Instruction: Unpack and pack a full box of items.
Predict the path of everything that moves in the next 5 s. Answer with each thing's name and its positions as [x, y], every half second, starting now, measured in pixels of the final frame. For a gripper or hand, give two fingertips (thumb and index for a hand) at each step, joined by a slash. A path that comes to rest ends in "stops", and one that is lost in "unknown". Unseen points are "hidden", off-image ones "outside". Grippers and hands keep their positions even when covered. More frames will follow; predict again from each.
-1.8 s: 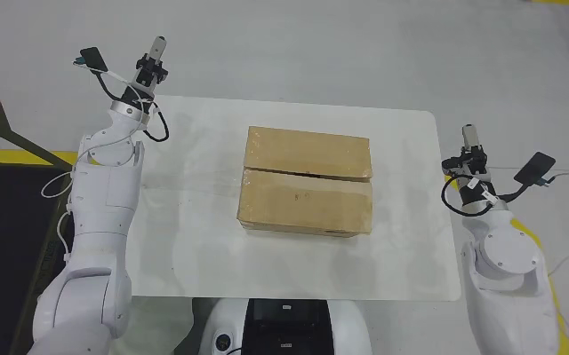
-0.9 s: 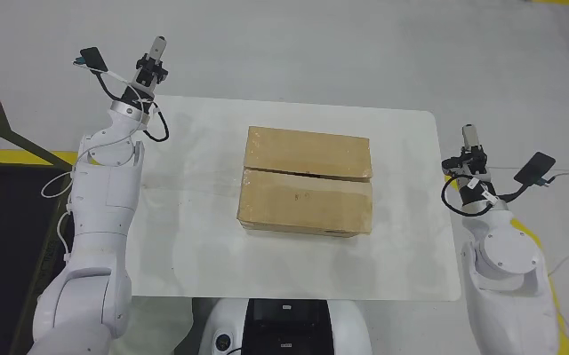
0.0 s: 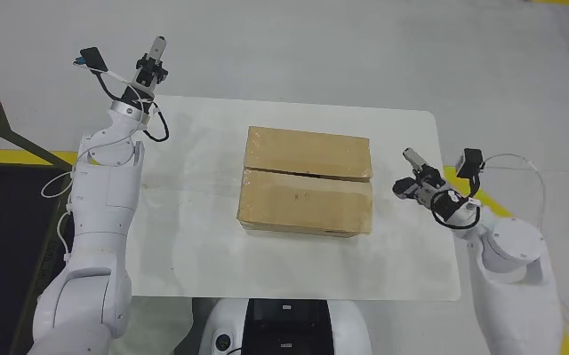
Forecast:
robot's right gripper: [407, 148]/[397, 183] [400, 166]/[382, 193] [394, 171]/[378, 192] [386, 175]/[370, 195] [395, 180]/[371, 199] [392, 213]/[365, 221] [372, 255]/[355, 252] [347, 270]/[344, 269] [336, 267]/[341, 270] [329, 261]/[339, 267] [341, 268]/[339, 269]

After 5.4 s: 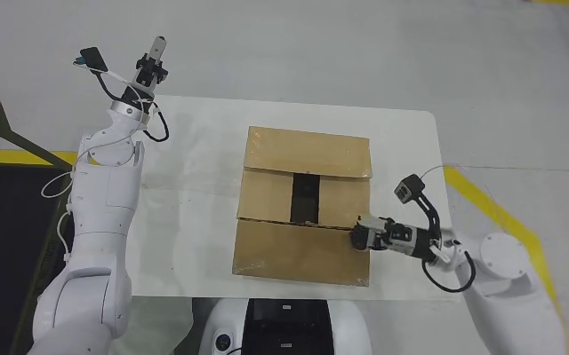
robot's right gripper: [360, 218]/[351, 234] [364, 170]/[356, 197] [365, 146]/[355, 178] [371, 123]/[356, 157] [372, 120]/[355, 155] [372, 113]/[353, 150] [371, 87]/[352, 128] [377, 61]/[355, 107] [367, 67]/[353, 112] [361, 73]/[351, 118] [365, 57]/[351, 103]

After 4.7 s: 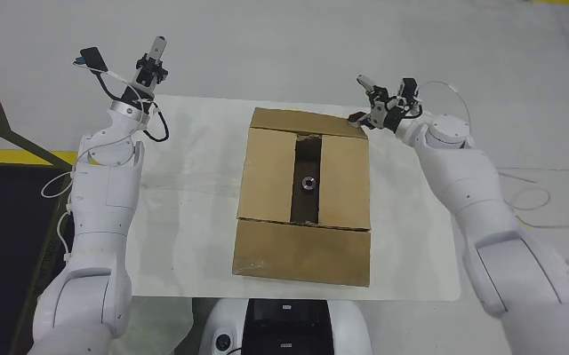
robot's left gripper: [159, 59]/[162, 39] [159, 59]/[162, 39] [159, 59]/[162, 39] [159, 59]/[162, 39] [159, 59]/[162, 39] [159, 59]/[162, 39] [178, 72]/[173, 57] [205, 112]/[193, 108] [205, 113]/[193, 108] [204, 110]/[189, 99] [193, 89]/[175, 75]
robot's right gripper: [360, 73]/[351, 118] [360, 54]/[345, 100] [343, 88]/[330, 127] [318, 138]/[318, 169] [292, 167]/[302, 191] [292, 167]/[302, 191] [284, 176]/[296, 196] [277, 185]/[293, 203] [277, 183]/[293, 202] [274, 185]/[286, 206] [267, 184]/[268, 198]

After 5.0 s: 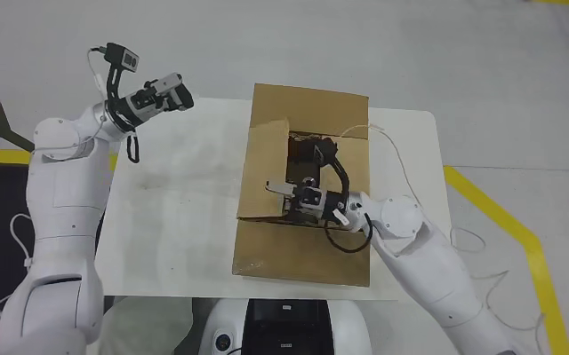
robot's left gripper: [194, 91]/[177, 78] [191, 77]/[163, 59] [215, 111]/[191, 93] [216, 134]/[203, 118] [218, 146]/[216, 134] [231, 153]/[235, 147] [227, 130]/[225, 125] [254, 120]/[253, 113] [278, 134]/[291, 128] [277, 135]/[291, 128] [305, 146]/[330, 138]
robot's right gripper: [269, 183]/[271, 198] [223, 199]/[232, 201] [197, 208]/[214, 207] [206, 199]/[221, 201] [256, 179]/[260, 183] [277, 182]/[280, 187] [278, 191]/[280, 198] [288, 208]/[290, 215] [304, 214]/[304, 224] [304, 214]/[304, 224] [308, 233]/[306, 240]

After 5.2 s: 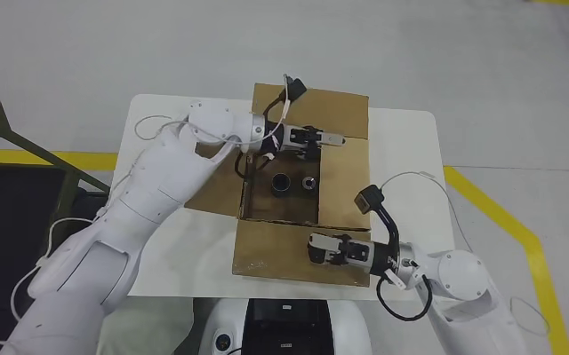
robot's left gripper: [315, 149]/[343, 141] [319, 157]/[353, 156] [333, 153]/[363, 147] [346, 147]/[369, 139] [331, 128]/[350, 121] [289, 111]/[300, 104] [236, 104]/[235, 93] [195, 93]/[184, 75] [172, 92]/[159, 69] stops
robot's right gripper: [312, 239]/[309, 246] [311, 238]/[309, 248] [309, 234]/[309, 247] [320, 209]/[317, 228] [363, 199]/[345, 207] [392, 180]/[372, 191] [414, 167]/[395, 184] [410, 164]/[394, 185] [405, 163]/[393, 185] [386, 163]/[377, 186] [370, 163]/[363, 186]

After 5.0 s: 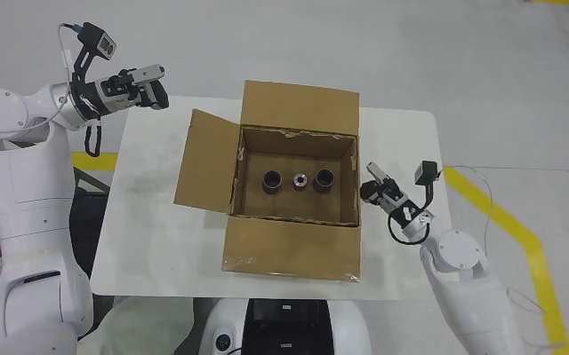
human hand: outside outside outside [123, 353]/[146, 349] [132, 353]/[159, 347] [142, 352]/[172, 346] [147, 351]/[180, 345] stops
robot's right gripper: [370, 163]/[363, 186] [379, 151]/[373, 169] [313, 167]/[330, 173] [301, 172]/[324, 174] [301, 172]/[324, 174] [292, 182]/[331, 169] [294, 193]/[335, 167] [296, 189]/[337, 164] [296, 186]/[335, 161] [300, 178]/[338, 161] [301, 175]/[339, 164]

